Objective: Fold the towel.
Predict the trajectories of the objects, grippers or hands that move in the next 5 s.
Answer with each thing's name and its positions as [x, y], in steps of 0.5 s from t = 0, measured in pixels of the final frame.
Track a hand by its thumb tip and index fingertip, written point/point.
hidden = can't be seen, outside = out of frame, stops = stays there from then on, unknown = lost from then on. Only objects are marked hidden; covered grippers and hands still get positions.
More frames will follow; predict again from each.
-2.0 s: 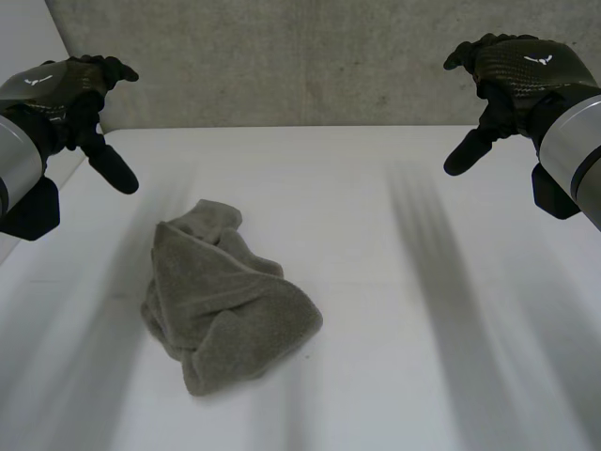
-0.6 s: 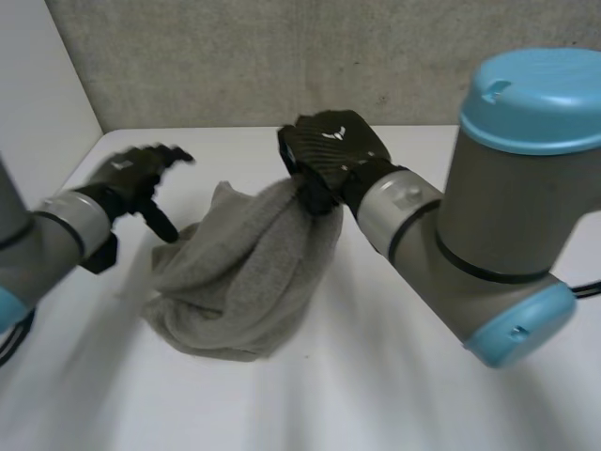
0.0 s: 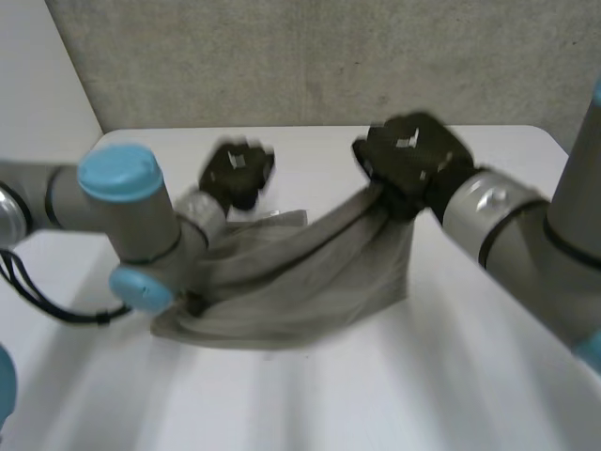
gray towel: [292, 276] [393, 132] [409, 141] [425, 150] [427, 150] [411, 136] [394, 122] [337, 222] [291, 286] [300, 290] [308, 252]
left robot hand: [250, 204]/[269, 166] [191, 26]/[201, 19] [185, 23]/[196, 13] [180, 21]/[190, 7] [192, 30]/[202, 14] [230, 58]/[240, 41] [269, 86]/[278, 68] [258, 239]/[273, 171] [245, 266]/[258, 175] [311, 257]/[331, 208] [291, 216]/[305, 197]
right robot hand: [386, 198]/[370, 179] outside outside outside outside outside outside outside [415, 287]/[390, 260] [426, 266]/[402, 237] [425, 233]/[400, 203]

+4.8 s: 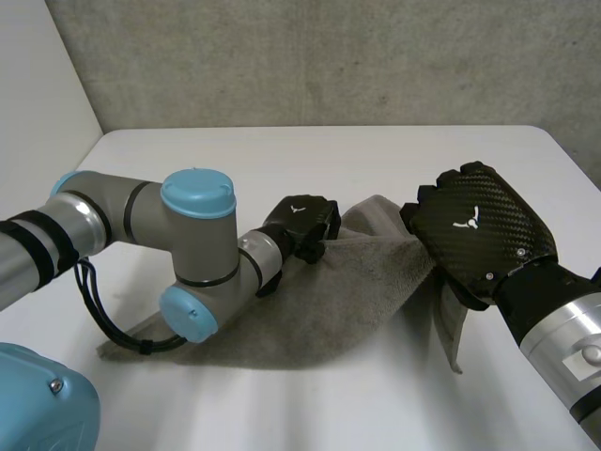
gray towel: [305, 294] [313, 188] [322, 121] [335, 208] [338, 241] [342, 242] [350, 241] [356, 241] [330, 197] [338, 300] [329, 249]
left robot hand: [320, 253]/[334, 236] [248, 161]/[261, 140] [194, 116]/[206, 87] [211, 252]/[229, 207] [214, 320]/[239, 262] [214, 323]/[236, 275] [232, 333]/[259, 272] [269, 349]/[287, 292] [172, 153]/[182, 138] [186, 251]/[198, 237] [189, 254]/[199, 233]
right robot hand: [435, 262]/[409, 231] [409, 188]/[386, 161] [392, 148]/[370, 124] [406, 247]/[384, 225] [411, 257]/[393, 237] [414, 220]/[402, 201] [424, 194]/[413, 176] [425, 182]/[416, 164] [454, 172]/[439, 151] [430, 257]/[410, 242] [416, 256]/[395, 238]

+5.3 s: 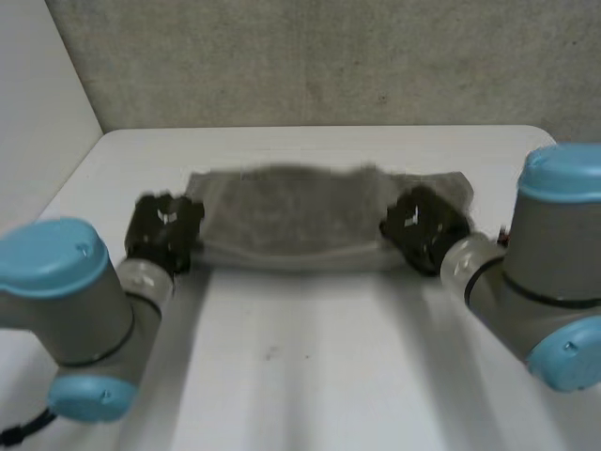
gray towel: [324, 218] [321, 248] [321, 249] [318, 246] [317, 242] [332, 266] [345, 308] [340, 301] [335, 293] stops
left robot hand: [191, 256]/[199, 231] [177, 290]/[186, 264] [172, 295]/[181, 269] [172, 295]/[181, 269] [167, 294]/[176, 268] [149, 297]/[159, 272] [147, 298]/[159, 267] [154, 280]/[163, 224] [161, 261]/[168, 181] [173, 265]/[186, 178] [189, 284]/[214, 202]
right robot hand: [408, 256]/[386, 236] [454, 310]/[421, 250] [439, 260]/[392, 216] [433, 248]/[402, 220] [445, 241]/[426, 227] [520, 266]/[501, 251] [559, 296]/[537, 272] [552, 316]/[526, 272] [544, 335]/[515, 272] [539, 344]/[510, 277] [535, 345]/[508, 286]

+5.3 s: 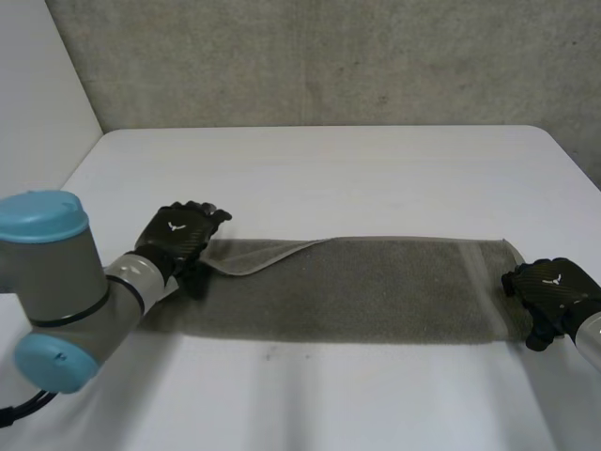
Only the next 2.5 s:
gray towel: [332, 290] [332, 290] [387, 296] [314, 298] stops
left robot hand: [198, 295]/[230, 217] [173, 238]/[190, 163] [155, 240]/[176, 150] [148, 233]/[163, 138] [222, 266]/[248, 168] [277, 324]/[306, 238]
right robot hand: [532, 346]/[507, 291] [531, 328]/[516, 293] [595, 249]/[584, 222] [224, 322]/[201, 301] [368, 326]/[330, 244] [417, 349]/[390, 291]

